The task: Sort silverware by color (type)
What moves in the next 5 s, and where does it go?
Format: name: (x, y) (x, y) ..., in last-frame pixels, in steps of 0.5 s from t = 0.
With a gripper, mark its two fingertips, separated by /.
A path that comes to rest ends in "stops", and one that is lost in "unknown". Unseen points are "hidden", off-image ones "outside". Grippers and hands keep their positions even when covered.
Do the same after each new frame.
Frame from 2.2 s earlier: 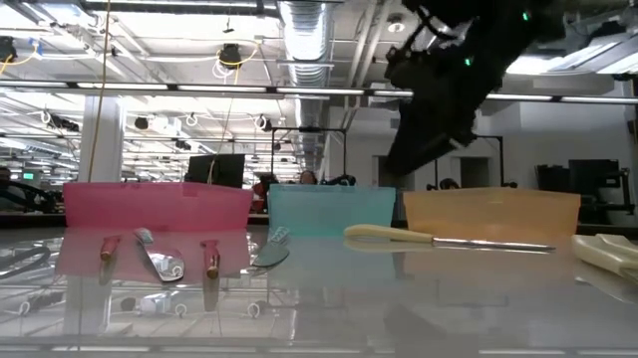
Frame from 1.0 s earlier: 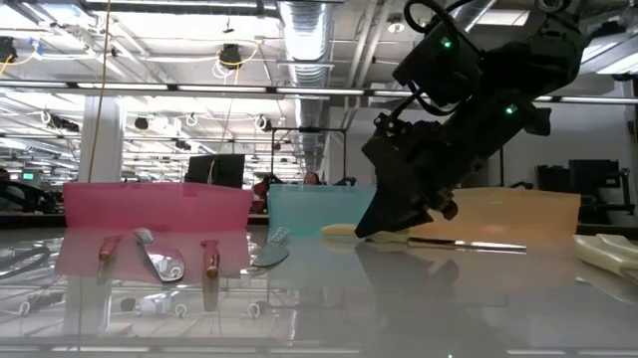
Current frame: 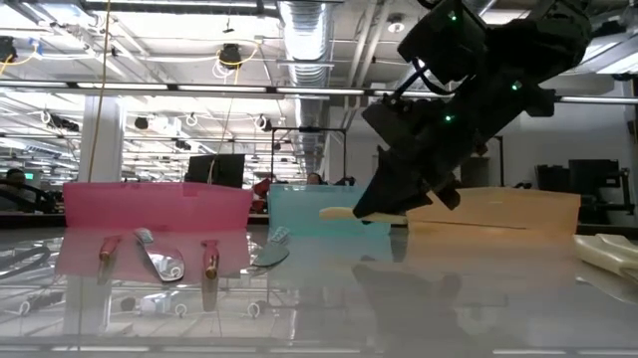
cream-handled knife: (413, 220) (385, 197) (384, 119) (417, 111) (441, 128) (465, 145) (488, 163) (508, 188) hidden hidden hidden
robot's right gripper: (360, 217)/(364, 219) (338, 190)/(342, 193) (347, 113)/(351, 117) (407, 111)/(411, 113) (443, 136)/(447, 136) (471, 154)/(475, 154) (488, 159)/(493, 160) (511, 183)/(516, 184) (511, 187)/(520, 190) (507, 198)/(519, 201) (454, 163)/(463, 168)

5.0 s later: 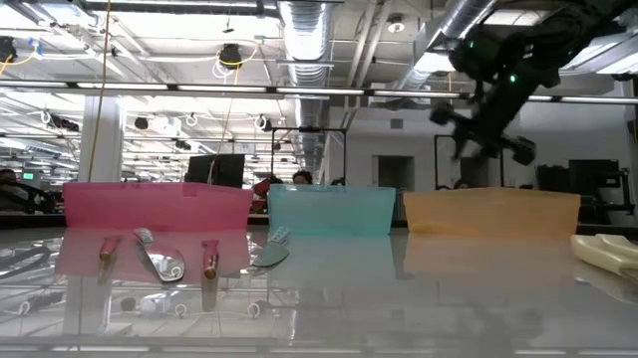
robot's left gripper: outside outside outside (151, 56)/(149, 49) (149, 63)/(146, 54) (178, 20)/(177, 7) outside outside (115, 31)/(93, 13) (104, 106)/(73, 94) (110, 207)/(83, 207)
robot's right gripper: (454, 163)/(463, 168) (392, 129)/(398, 138) (363, 111)/(367, 121) (356, 138)/(362, 148) (352, 136)/(358, 146) (352, 136)/(357, 146) (350, 123)/(355, 134) (345, 75)/(350, 89) (355, 56)/(360, 72) (360, 54)/(365, 71) (361, 64)/(366, 80)

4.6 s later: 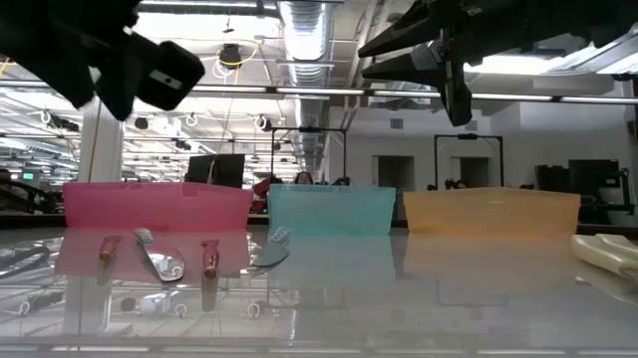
gold knife: (109, 247) (109, 247) (118, 246) (131, 245) (131, 206) (171, 114) (173, 41) (184, 27) (209, 28) (237, 29) (264, 31)
silver knife: (159, 258) (159, 258) (159, 258) (199, 251) (207, 250) stops
gold knife: (210, 258) (210, 258) (210, 258) (251, 255) (259, 255) stops
silver fork: (273, 249) (273, 249) (273, 249) (291, 249) stops
robot's left gripper: (114, 117)/(85, 107) (118, 216)/(92, 217) (108, 270)/(83, 275) (100, 270)/(98, 270) (117, 220)/(117, 220) (186, 111)/(186, 111) outside outside outside outside outside
robot's right gripper: (360, 54)/(365, 71) (360, 66)/(365, 82) (360, 73)/(366, 88) (361, 76)/(367, 91) (360, 80)/(366, 95) (356, 75)/(362, 90) (323, 10)/(331, 29) outside outside stops

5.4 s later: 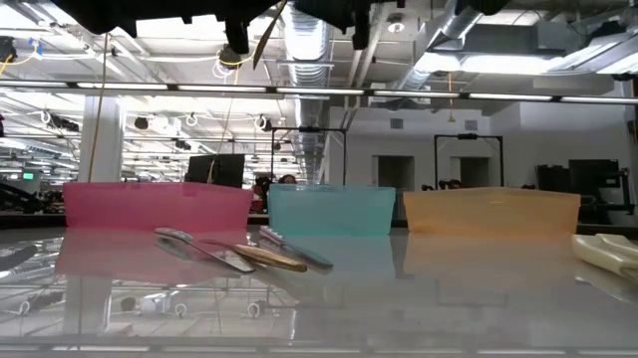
gold knife: (269, 29) (268, 33) (270, 34) (278, 34) (285, 43) (293, 52) (298, 52) (243, 87) (197, 121) (199, 146) (207, 151)
robot's left gripper: outside outside outside outside (294, 23)/(295, 17) (257, 77)/(262, 68) (229, 27)/(232, 13) outside outside outside outside
robot's right gripper: outside/(296, 8) outside/(283, 10) outside outside (288, 1)/(289, 3) (292, 20)/(293, 22) (299, 33)/(300, 34) (248, 71)/(248, 72) (196, 98)/(196, 99) (198, 127)/(199, 128) (199, 126)/(200, 127)

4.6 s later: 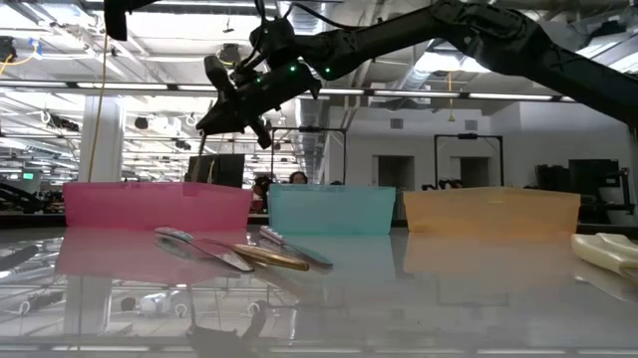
gold knife: (201, 151) (208, 151) (210, 153) (207, 167) hidden hidden hidden hidden hidden hidden hidden
robot's left gripper: outside outside (179, 5)/outside (179, 8)/outside (179, 8)/outside (178, 11)/outside outside outside (217, 15)/(217, 2) (221, 92)/(212, 82) (210, 127)/(195, 121)
robot's right gripper: (198, 127)/(199, 128) (201, 127)/(202, 128) (202, 133)/(203, 133) (194, 150)/(195, 150) (194, 154)/(200, 155) (193, 152)/(199, 153) (214, 70)/(219, 73) (318, 8)/(320, 12) outside outside outside

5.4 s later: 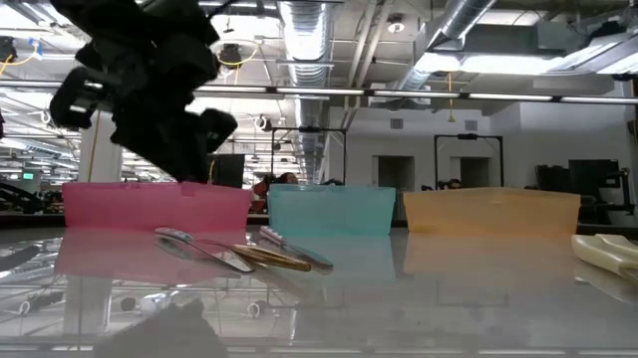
silver knife: (207, 250) (215, 246) (207, 237) (200, 186) (220, 111) (224, 41) hidden hidden hidden hidden (265, 10)
gold knife: (261, 255) (275, 253) (327, 244) (322, 243) (317, 243) (314, 243) stops
silver fork: (295, 249) (295, 249) (265, 236) (258, 235) stops
robot's left gripper: (201, 179)/(185, 178) (179, 241)/(158, 242) (164, 255)/(160, 255) (162, 217)/(159, 216) (201, 119)/(199, 117) (217, 27)/(217, 25) outside outside outside outside outside

